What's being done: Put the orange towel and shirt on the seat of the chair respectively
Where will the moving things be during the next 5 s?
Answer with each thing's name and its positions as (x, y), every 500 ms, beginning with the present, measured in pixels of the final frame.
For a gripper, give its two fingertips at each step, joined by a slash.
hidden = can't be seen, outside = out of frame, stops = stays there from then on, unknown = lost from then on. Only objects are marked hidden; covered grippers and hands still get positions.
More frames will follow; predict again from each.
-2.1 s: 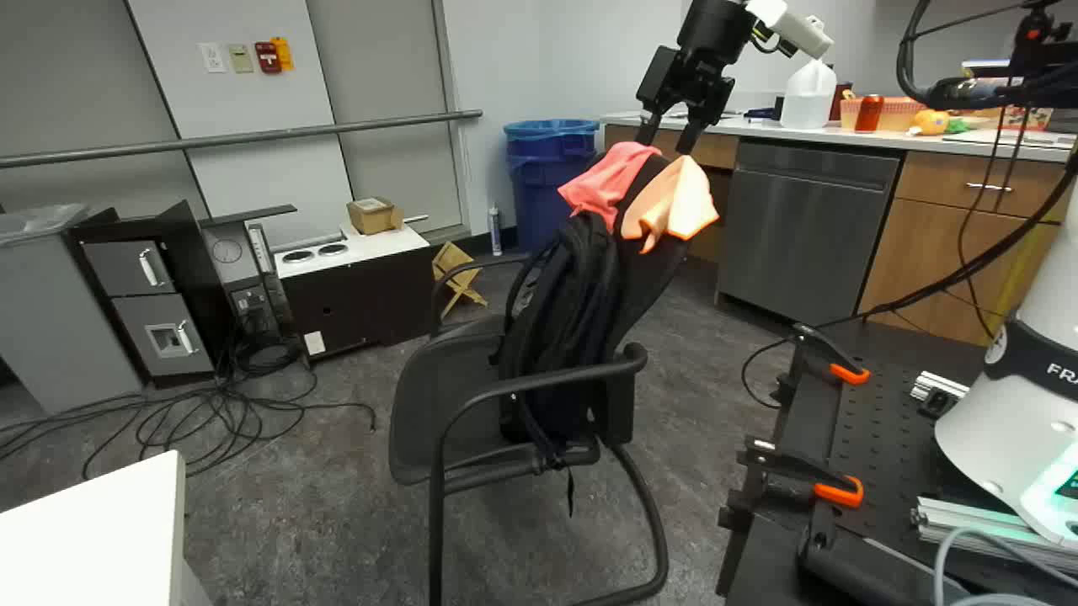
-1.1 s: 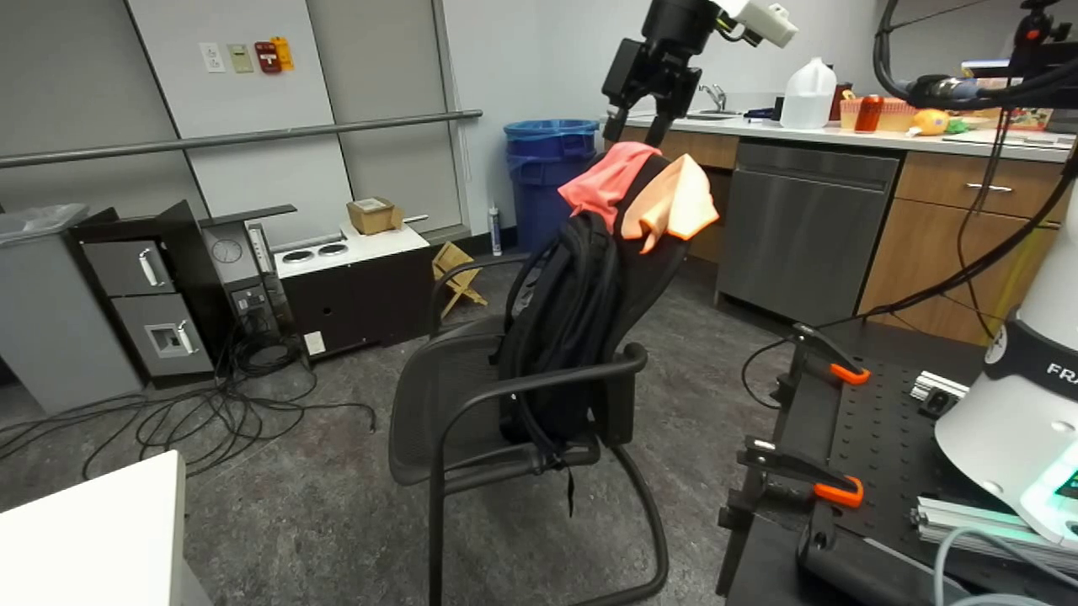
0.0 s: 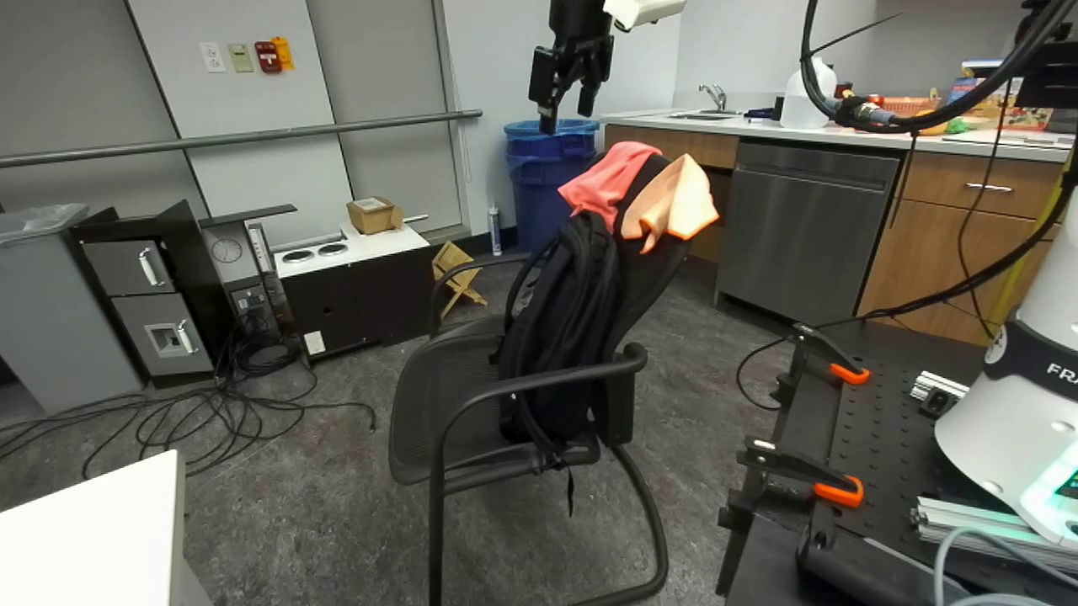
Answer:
orange towel: (670, 202) (670, 202) (670, 202) (670, 203) (669, 203) (668, 204) (646, 200) (572, 191) (502, 198) (505, 225) (492, 291)
gripper: (582, 115)/(548, 132) (636, 97)/(605, 122) (688, 103)/(654, 132) (713, 126)/(677, 154) (723, 150)/(688, 176) (703, 173)/(689, 182) (667, 173)/(666, 174) (569, 153)/(568, 153) (511, 161)/(510, 161) (515, 188)/(512, 188) (538, 192)/(512, 196)

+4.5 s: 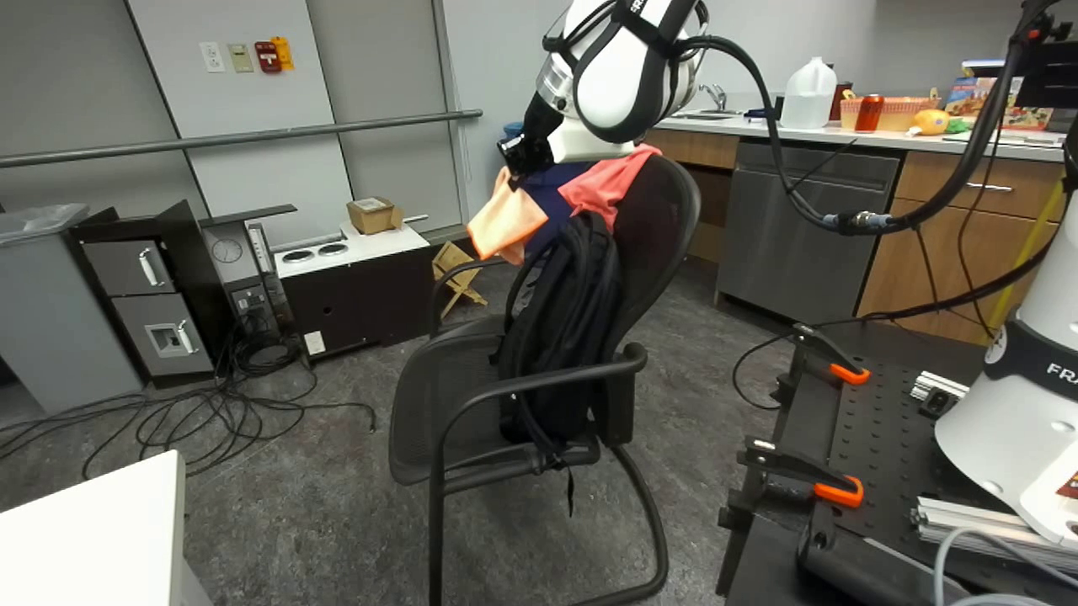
orange towel: (505, 221) (493, 286) (480, 352) (470, 404) stops
coral pink shirt: (606, 182) (606, 182) (606, 182) (606, 182) (606, 182) (606, 182) (606, 182) (606, 182) (605, 183) (590, 182) (576, 180)
gripper: (514, 187)/(512, 187) (536, 192)/(511, 196) (563, 184)/(524, 191) (579, 161)/(542, 174) (582, 145)/(552, 166) (602, 135)/(578, 161) (629, 133)/(607, 162) (640, 143)/(621, 173) (633, 154)/(625, 169) (624, 160)/(624, 161) (568, 141)/(568, 141)

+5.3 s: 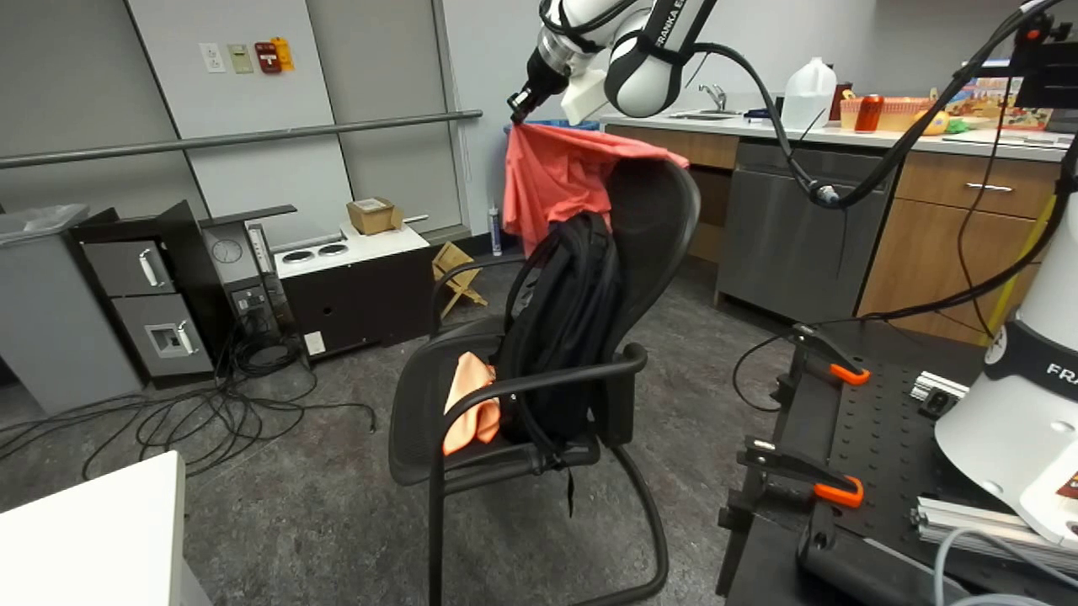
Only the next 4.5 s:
coral pink shirt: (566, 178) (495, 209) (424, 240) (425, 281) (474, 329) (480, 372) stops
gripper: (515, 120)/(515, 120) (426, 78)/(425, 78) (370, 72)/(369, 72) (429, 121)/(428, 121) (484, 156)/(481, 157) (521, 173)/(498, 180) (552, 157)/(515, 167) (569, 124)/(529, 133) (581, 94)/(538, 101) (591, 75)/(547, 78)

